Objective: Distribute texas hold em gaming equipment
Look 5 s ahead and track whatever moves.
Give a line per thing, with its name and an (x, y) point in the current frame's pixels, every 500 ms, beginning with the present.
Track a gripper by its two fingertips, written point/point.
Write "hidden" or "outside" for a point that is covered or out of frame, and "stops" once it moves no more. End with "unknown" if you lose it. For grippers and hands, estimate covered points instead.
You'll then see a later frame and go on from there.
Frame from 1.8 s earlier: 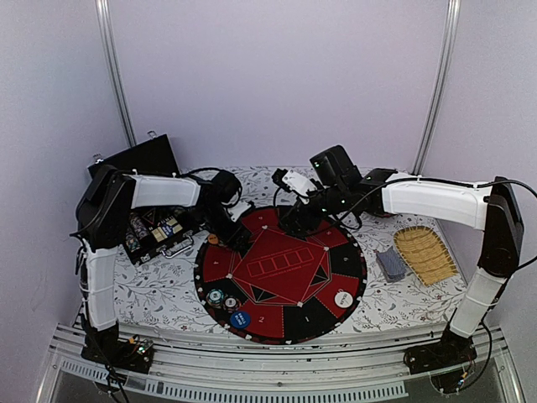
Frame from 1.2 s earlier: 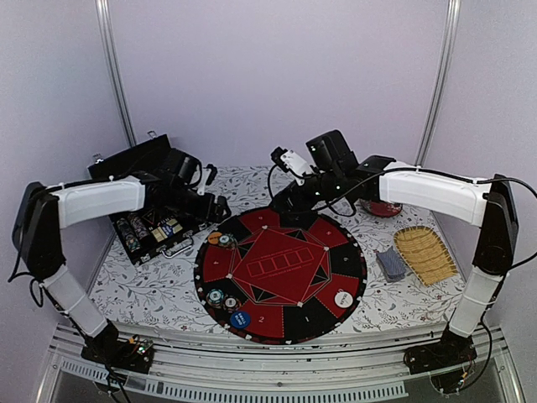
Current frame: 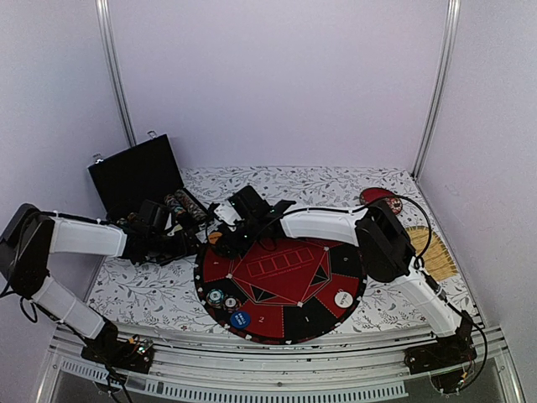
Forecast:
left gripper: (198, 251)/(201, 243) (198, 251)/(201, 243) (198, 251)/(201, 243) (199, 250)/(202, 243) (204, 245)/(207, 237) (222, 241)/(229, 233) (229, 249)/(239, 241) (217, 231)/(227, 220) (177, 222)/(185, 212) (171, 221)/(179, 211) (166, 220)/(173, 209)
right gripper: (214, 248)/(230, 257) (220, 247)/(232, 256) (221, 247)/(232, 255) (217, 249)/(231, 257) (220, 207)/(242, 219) (269, 205)/(286, 217) (294, 213)/(308, 224) (309, 210)/(324, 222) (340, 210)/(355, 223) (356, 231)/(378, 237) (373, 251)/(401, 251)

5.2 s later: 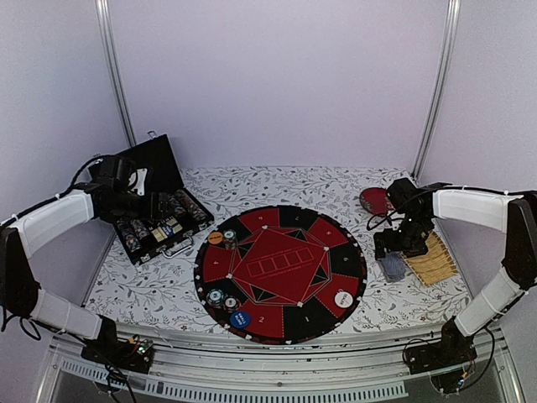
deck of blue-backed playing cards: (391, 264) (391, 264) (391, 264) (391, 264) (391, 264) (384, 265) (341, 267) (302, 305) (298, 311) stops
blue-backed playing card: (391, 263) (391, 263) (391, 263) (391, 263) (391, 263) (384, 263) (341, 265) (302, 303) (298, 310) stops
left gripper: (164, 219)/(171, 208) (160, 216)/(167, 205) (160, 216)/(167, 205) (159, 217)/(166, 206) (159, 217)/(165, 206) (158, 217)/(165, 206) (158, 216)/(166, 205) (158, 216)/(166, 205) (158, 216)/(166, 205) (176, 222)/(188, 210) (218, 243)/(233, 232)
right gripper: (378, 258)/(409, 256) (380, 267)/(409, 266) (381, 269)/(410, 269) (377, 276)/(408, 275) (381, 276)/(406, 275) (378, 274)/(396, 274) (335, 273)/(348, 282) (302, 306)/(306, 319) (299, 312)/(302, 325) (304, 314)/(303, 328) (312, 314)/(306, 329)

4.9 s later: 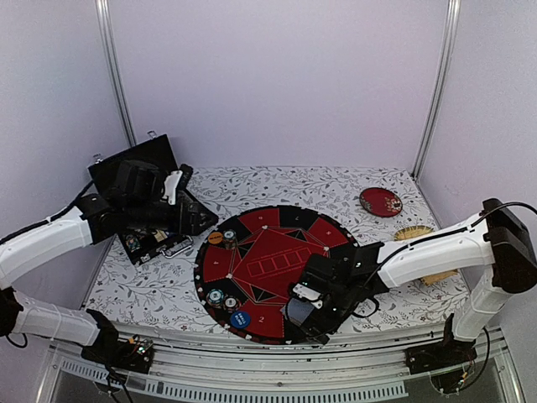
blue-backed playing card: (300, 312) (301, 312) (302, 312) (303, 312) (300, 311) (299, 310) (298, 309) (296, 308) (291, 301) (275, 284) (222, 244)
left gripper: (204, 231)/(218, 219) (261, 278)/(277, 270) (286, 300)/(298, 293) (293, 309)/(300, 302) (288, 306)/(294, 301) (285, 306)/(290, 301) (283, 306)/(287, 302) (280, 304)/(284, 301) (277, 298)/(279, 294) (260, 283)/(263, 279) (207, 244)/(210, 241)

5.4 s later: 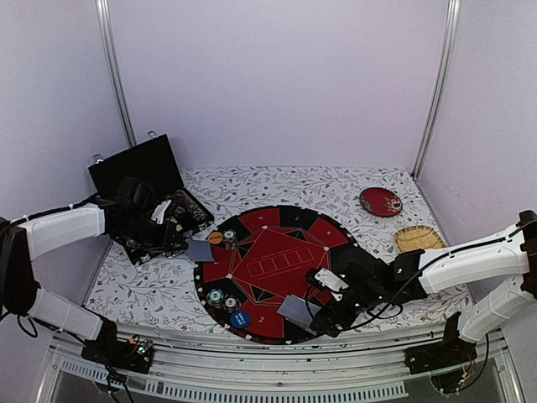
blue-backed playing card: (200, 250) (200, 230) (214, 218) (230, 214) (245, 222) (244, 221) (243, 219) (242, 218) (242, 218) hidden hidden
left gripper: (186, 248)/(189, 245) (189, 226)/(192, 224) (204, 212)/(207, 210) (219, 208)/(222, 206) (230, 220)/(234, 216) (227, 216)/(236, 210) (223, 211)/(237, 204) (244, 209)/(260, 199) (255, 225)/(270, 213) (247, 234)/(261, 222) (246, 237)/(261, 225)
right gripper: (321, 314)/(311, 327) (321, 310)/(314, 323) (319, 308)/(315, 321) (318, 306)/(315, 320) (318, 306)/(315, 320) (317, 305)/(314, 319) stops

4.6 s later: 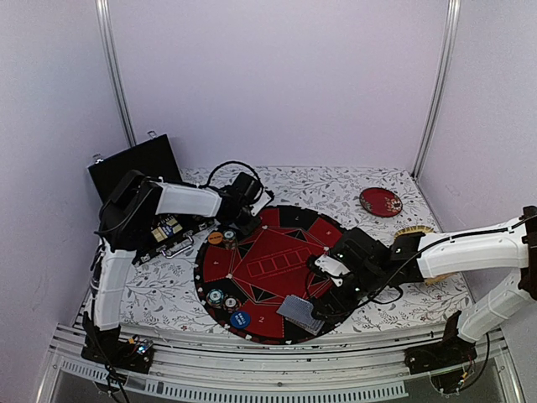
deck of blue-backed playing cards: (300, 314) (300, 314) (300, 314) (299, 313) (298, 312) (296, 310) (295, 307) (287, 295) (282, 288) (279, 285) (276, 285)
left gripper: (246, 235)/(260, 223) (246, 238)/(261, 226) (243, 228)/(260, 214) (252, 253)/(270, 243) (255, 268)/(274, 260) (252, 272)/(273, 265) (251, 282)/(272, 276) (253, 284)/(272, 275) (254, 285)/(272, 275) (258, 283)/(273, 274) (261, 283)/(273, 274)
right gripper: (316, 304)/(313, 317) (314, 303)/(310, 317) (307, 308)/(302, 322) (304, 309)/(300, 323) (301, 309)/(298, 323) (300, 308)/(297, 321) (299, 304)/(298, 318) (292, 292)/(294, 306) (287, 286)/(290, 300) (284, 283)/(287, 297) (282, 283)/(285, 296)

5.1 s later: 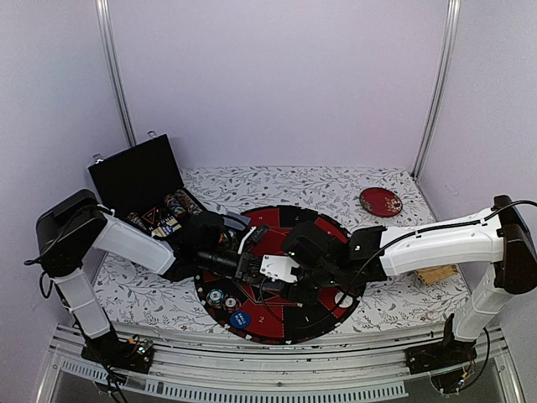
left gripper: (261, 283)/(273, 275) (258, 283)/(270, 275) (258, 281)/(269, 272) (257, 278)/(269, 269) (256, 276)/(268, 266) (255, 275)/(267, 264) (254, 274)/(265, 265) (253, 272)/(264, 266) (253, 270)/(263, 264) stops

